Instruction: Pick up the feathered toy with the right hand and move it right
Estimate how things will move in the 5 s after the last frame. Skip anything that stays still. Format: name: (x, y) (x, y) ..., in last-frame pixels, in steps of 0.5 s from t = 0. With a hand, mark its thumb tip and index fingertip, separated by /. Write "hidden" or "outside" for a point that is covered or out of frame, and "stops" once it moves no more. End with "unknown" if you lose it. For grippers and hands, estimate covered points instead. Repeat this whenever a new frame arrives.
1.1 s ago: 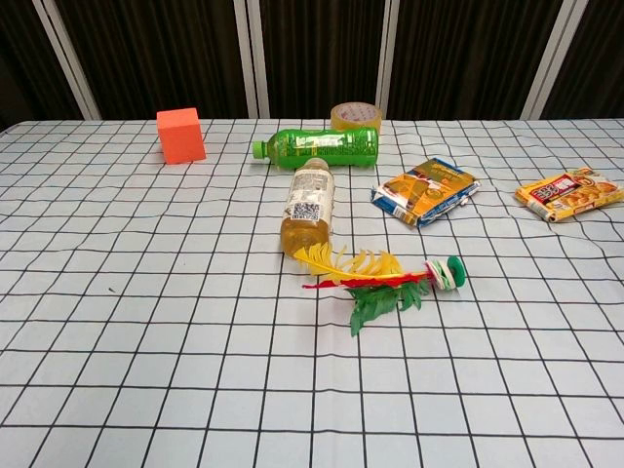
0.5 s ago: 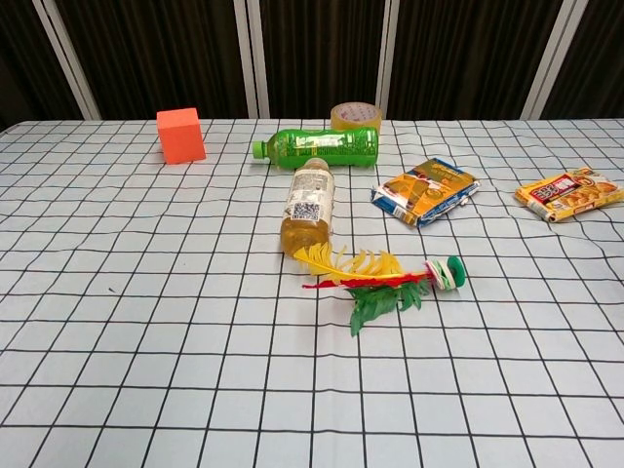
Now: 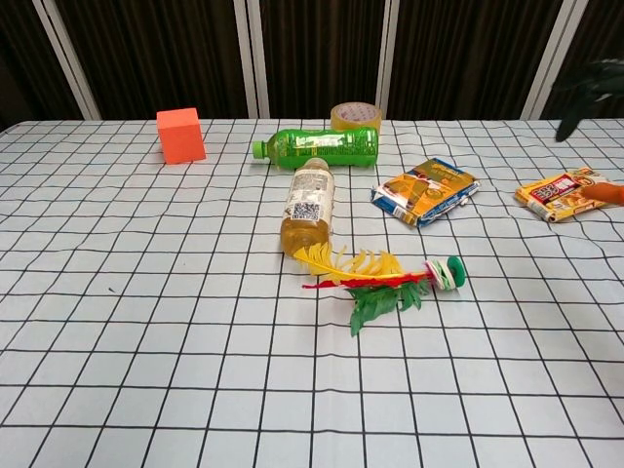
colorful feathered shuttlecock: (384, 281) (384, 281) (384, 281) (384, 281) (383, 278) (385, 261) (417, 208) (497, 193) (489, 196) (509, 200) (527, 198)
robot hand with orange thumb tip: (582, 191)/(559, 139) (425, 266)/(414, 228) (365, 295)/(360, 267) (345, 295)/(344, 277) (342, 272)/(339, 273) (359, 238)/(356, 240) (424, 157)/(418, 152) (505, 144)/(500, 140) (528, 153)/(520, 143) (541, 154)/(528, 118) (582, 146)/(575, 68)

